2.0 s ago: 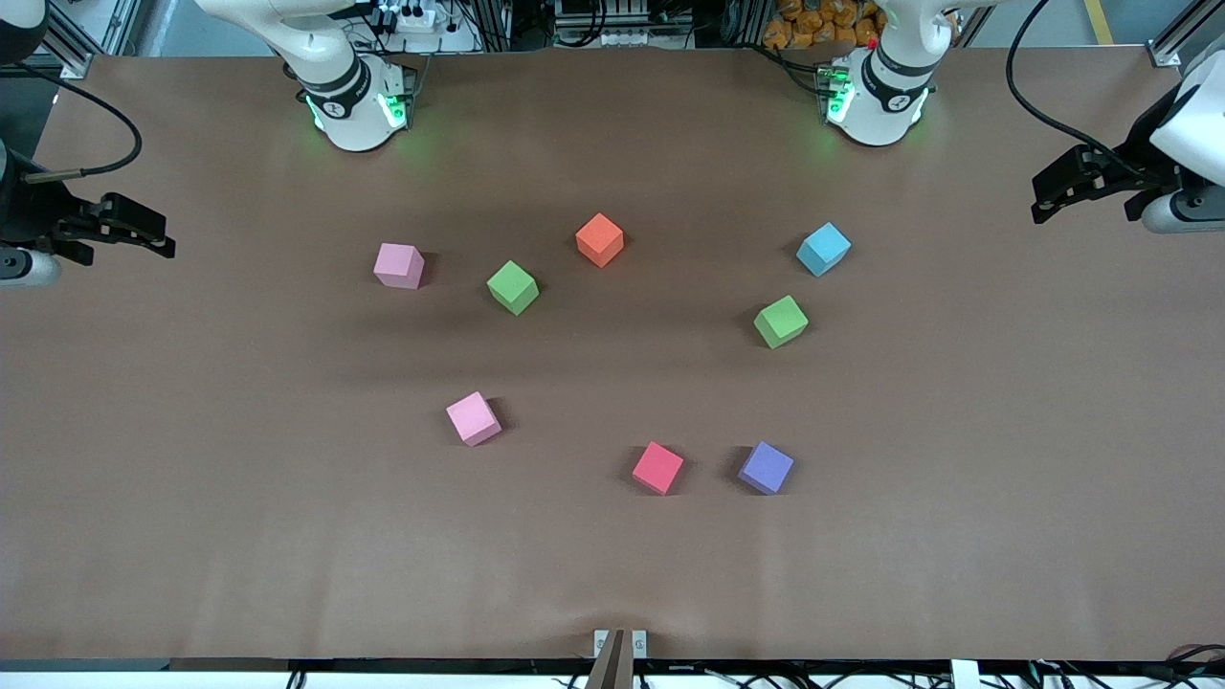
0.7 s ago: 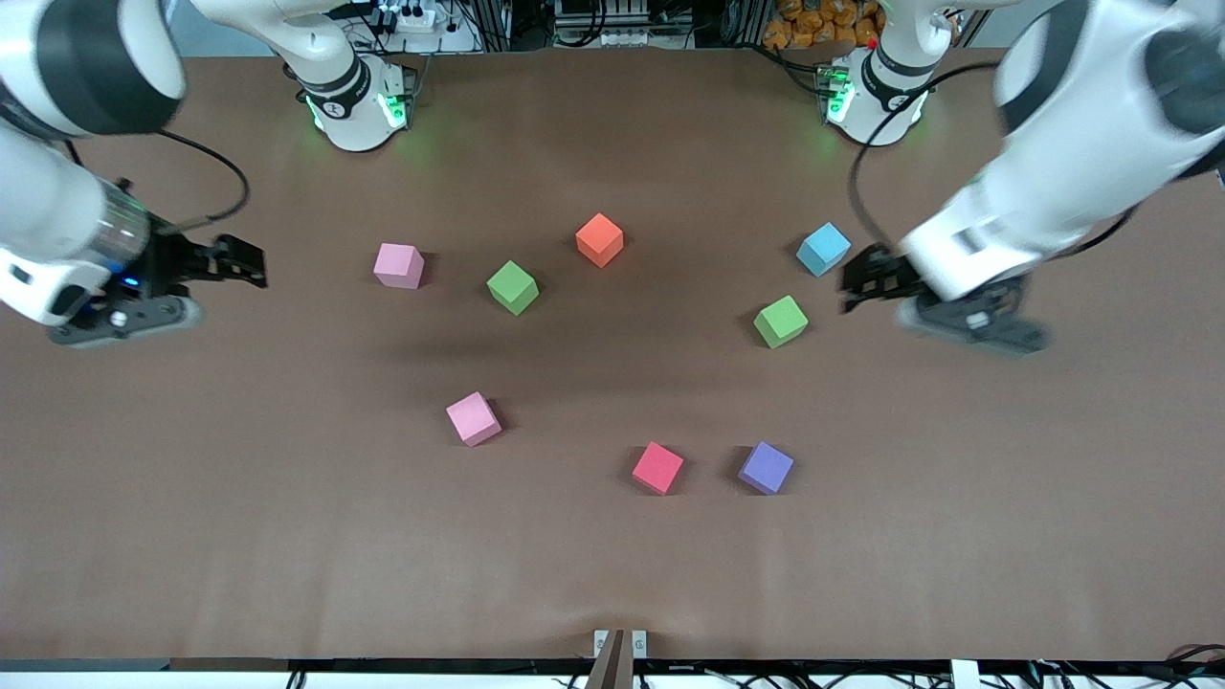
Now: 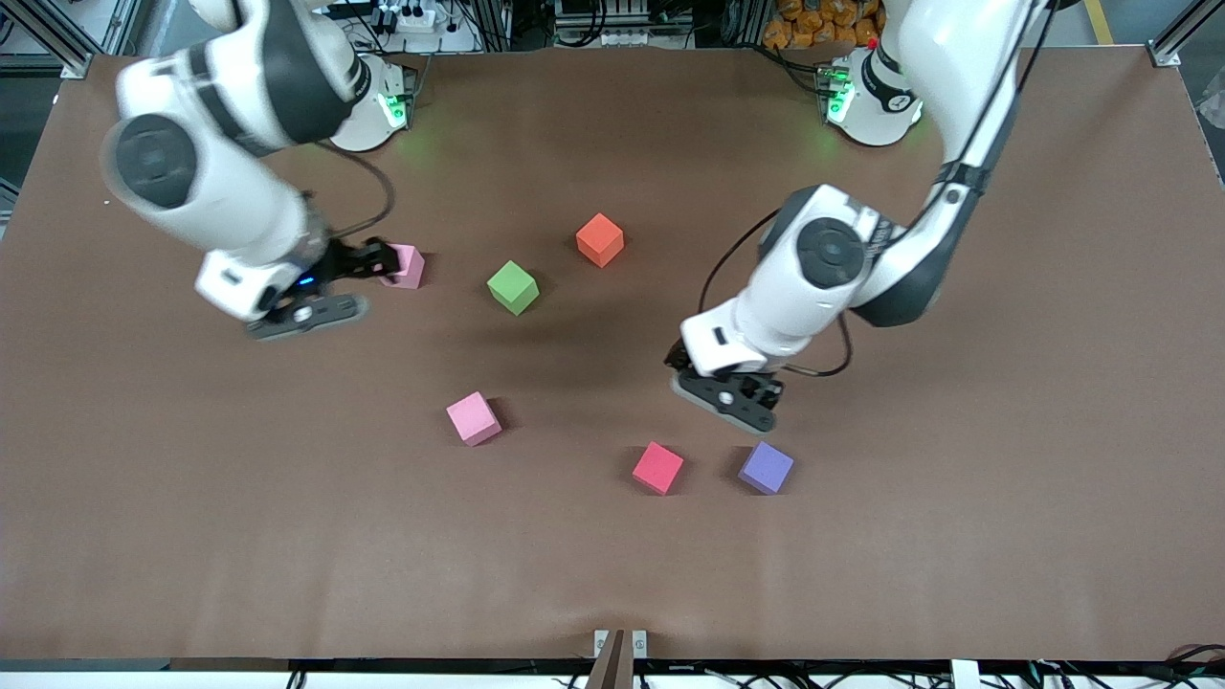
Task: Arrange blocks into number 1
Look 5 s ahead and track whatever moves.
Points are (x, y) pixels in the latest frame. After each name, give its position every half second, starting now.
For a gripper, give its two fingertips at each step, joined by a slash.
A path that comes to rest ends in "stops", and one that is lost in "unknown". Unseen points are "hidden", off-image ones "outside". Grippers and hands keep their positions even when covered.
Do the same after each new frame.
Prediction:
orange block: (599, 239) (599, 239) (599, 239) (599, 240) (599, 240) (599, 241) (601, 243) (604, 256) (607, 282) stops
robot's left gripper: (676, 384)/(730, 413) (651, 396)/(695, 432) (653, 429)/(699, 464) (643, 450)/(691, 479) (636, 454)/(683, 483) (634, 453)/(680, 482) (631, 457)/(676, 486) (635, 461)/(672, 484) (638, 472)/(668, 487) (643, 483)/(676, 495) (657, 485)/(692, 495)
robot's right gripper: (330, 291)/(393, 277) (429, 230)/(488, 233) (511, 195)/(558, 216) (545, 220)/(583, 248) (572, 226)/(607, 253) (581, 225)/(617, 250) (590, 231)/(616, 246) (592, 240)/(620, 245) (591, 278)/(620, 279) (592, 285)/(622, 285) (591, 281)/(640, 280)

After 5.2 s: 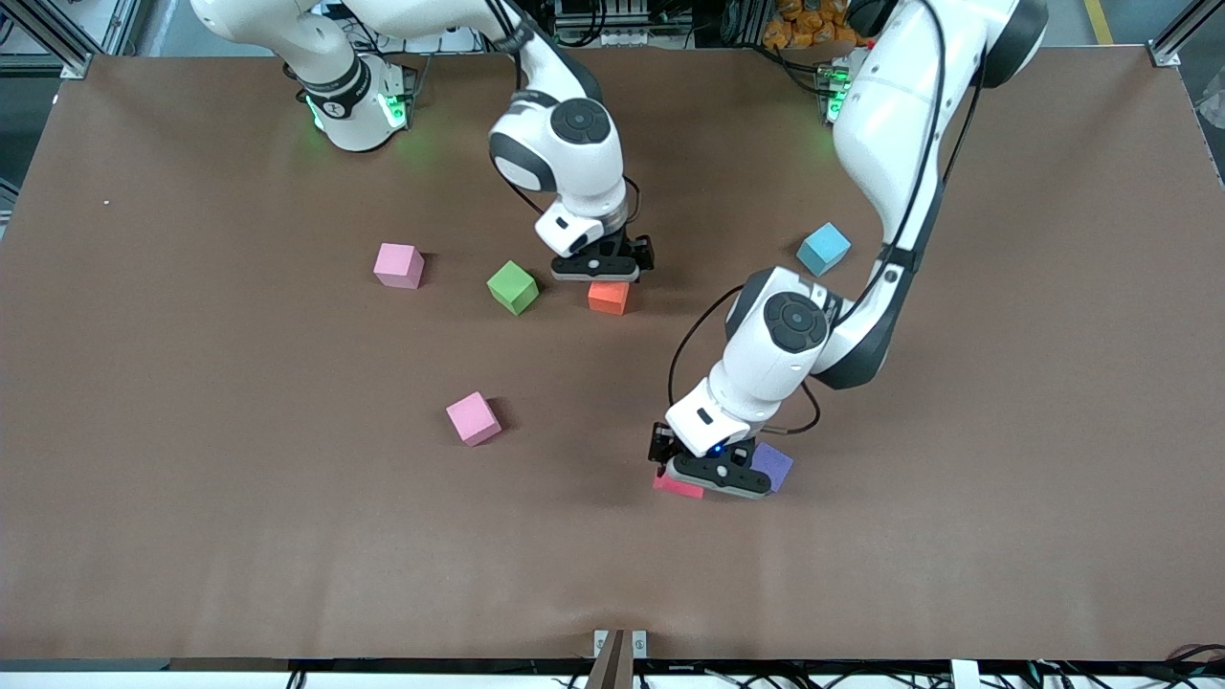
red block: (680, 477) (701, 426) hidden hidden hidden (630, 226) (627, 242) (620, 253) (617, 258) stops
green block: (513, 287) (513, 287) (513, 287) (513, 288) (513, 288) (513, 289) (514, 290) (515, 300) (512, 318) (509, 336) (508, 351)
robot's left gripper: (660, 474)/(695, 482) (687, 432)/(725, 434) (620, 309)/(656, 310) (610, 222)/(643, 224) (610, 216)/(642, 219) (614, 227)/(644, 232) (611, 242)/(640, 248) (606, 249)/(635, 256) (600, 251)/(629, 258) (599, 254)/(627, 261) (602, 262)/(631, 268)
robot's right gripper: (583, 278)/(634, 279) (502, 278)/(552, 294) (468, 283)/(508, 310) (477, 281)/(512, 311) (486, 281)/(520, 310) (490, 274)/(524, 302) (505, 277)/(528, 295) (507, 287)/(531, 302) (497, 307)/(522, 317) (494, 323)/(524, 328) (486, 341)/(518, 342)

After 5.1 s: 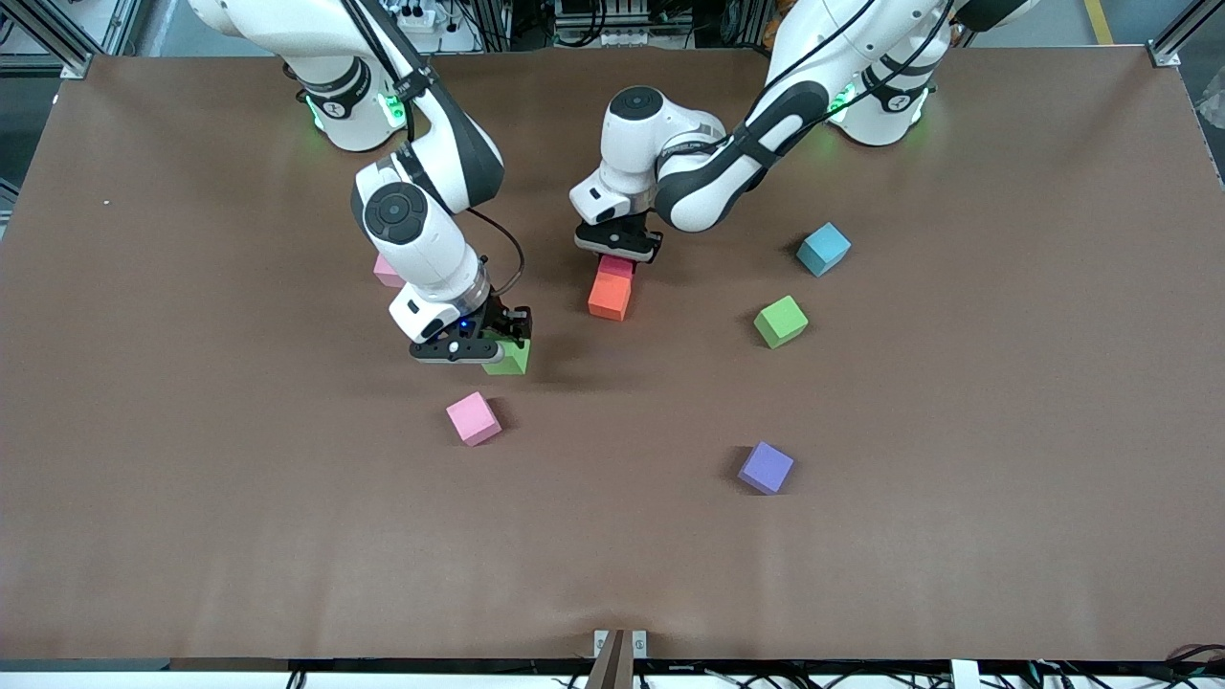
green block: (507, 354) (519, 363) (546, 356) (594, 329) (599, 326) stops
green block: (781, 322) (781, 322) (781, 322) hidden (781, 322) (781, 322) (781, 322) (781, 322) (763, 330) (677, 335) (622, 345)
robot's left gripper: (601, 263)/(631, 269) (591, 261)/(638, 270) (630, 310)/(683, 303) (760, 383)/(816, 369) (791, 361)/(843, 353) (770, 329)/(818, 319) (762, 320)/(808, 308) (767, 327)/(810, 314) (754, 337)/(783, 329) (669, 329)/(702, 328) (610, 342)/(639, 342)
robot's right gripper: (487, 344)/(519, 343) (498, 355)/(530, 353) (527, 352)/(559, 348) (576, 328)/(607, 325) (581, 323)/(611, 324) (588, 314)/(618, 316) (580, 312)/(629, 317) (530, 356)/(580, 370) (427, 398)/(466, 432) (443, 399)/(474, 438) (448, 406)/(477, 445)

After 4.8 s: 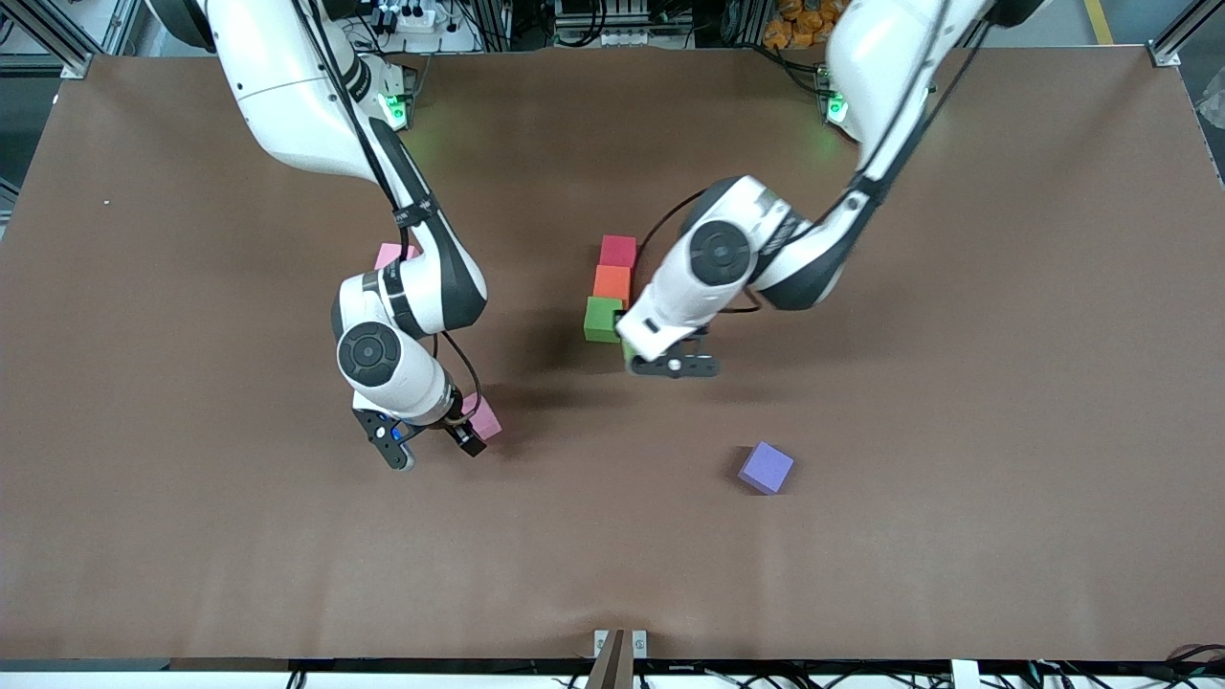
green block: (637, 343) (614, 346) hidden hidden (599, 343) stops
pink block: (473, 419) (475, 417) (482, 412) (471, 400) (461, 390) (459, 390) (460, 390) (472, 389) (501, 385) (522, 383) (551, 380)
robot's left gripper: (633, 339)/(663, 340) (596, 351)/(624, 351) (591, 348)/(619, 349) (586, 342)/(614, 347) (576, 346)/(604, 352) (576, 346)/(603, 352) (574, 345)/(601, 350) (571, 339)/(618, 347) (561, 335)/(611, 343) (654, 369)/(713, 367) (804, 406)/(867, 407)
robot's right gripper: (445, 402)/(475, 442) (456, 407)/(481, 441) (464, 408)/(486, 431) (456, 383)/(481, 404) (442, 387)/(466, 409) (441, 387)/(465, 409) (441, 388)/(466, 410) (449, 387)/(475, 408) (477, 383)/(506, 399) (518, 382)/(551, 389) (579, 377)/(612, 377)

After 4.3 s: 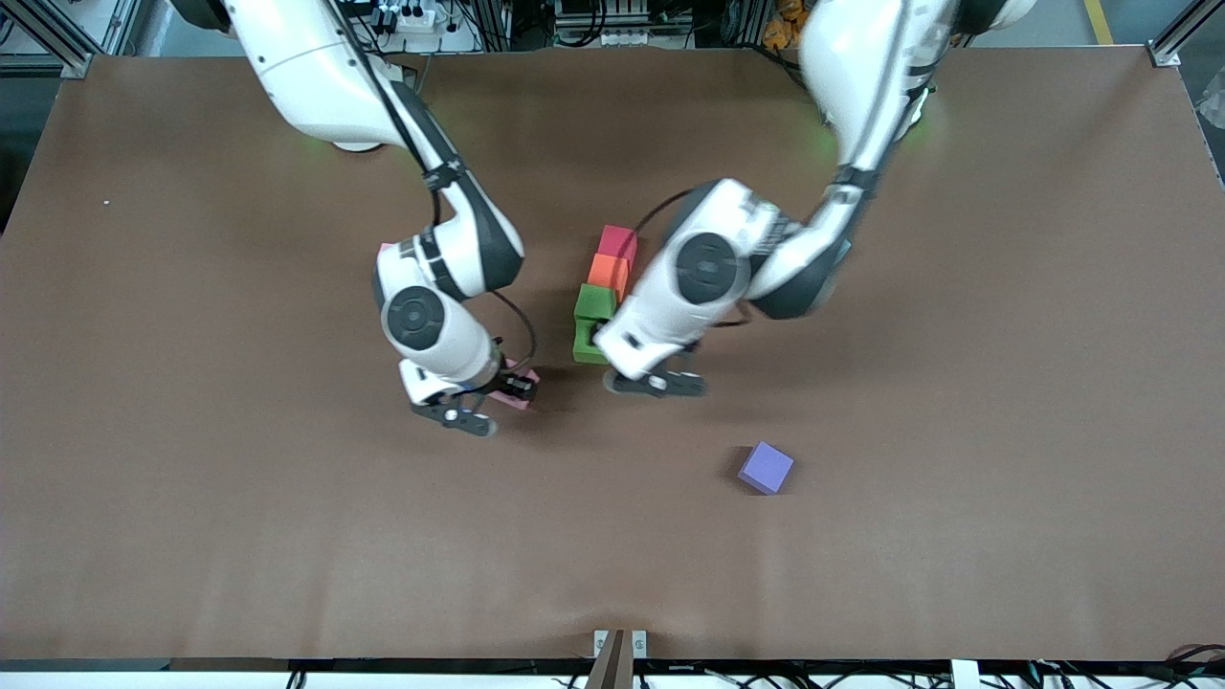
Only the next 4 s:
pink block: (513, 385) (542, 381) (570, 377) (599, 373) stops
robot's left gripper: (603, 348)/(660, 351) (776, 402)/(838, 401) (815, 398)/(877, 400) (979, 326)/(1050, 319) (1045, 245)/(1124, 237) (1029, 230)/(1114, 226) (1030, 227)/(1116, 224) (1033, 224)/(1120, 221) (1038, 218)/(1125, 214)
robot's right gripper: (491, 384)/(523, 395) (570, 377)/(603, 378) (579, 378)/(612, 378) (575, 375)/(618, 374) (559, 387)/(612, 389) (317, 416)/(377, 415) (214, 384)/(276, 381) (135, 300)/(212, 297) (52, 232)/(141, 225)

